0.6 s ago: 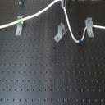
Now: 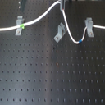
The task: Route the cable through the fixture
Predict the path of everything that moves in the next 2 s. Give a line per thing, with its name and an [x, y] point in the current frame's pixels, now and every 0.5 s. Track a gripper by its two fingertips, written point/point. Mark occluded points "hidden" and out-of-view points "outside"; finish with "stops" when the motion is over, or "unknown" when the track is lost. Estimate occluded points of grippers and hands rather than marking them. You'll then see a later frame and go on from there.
white cable: [59, 20] [58, 22] [56, 23] [55, 24] [55, 26]
robot gripper: [62, 11]/[64, 10] [60, 15]/[63, 15] [57, 18]/[59, 17] [56, 21]/[58, 20] [56, 23]/[59, 22]

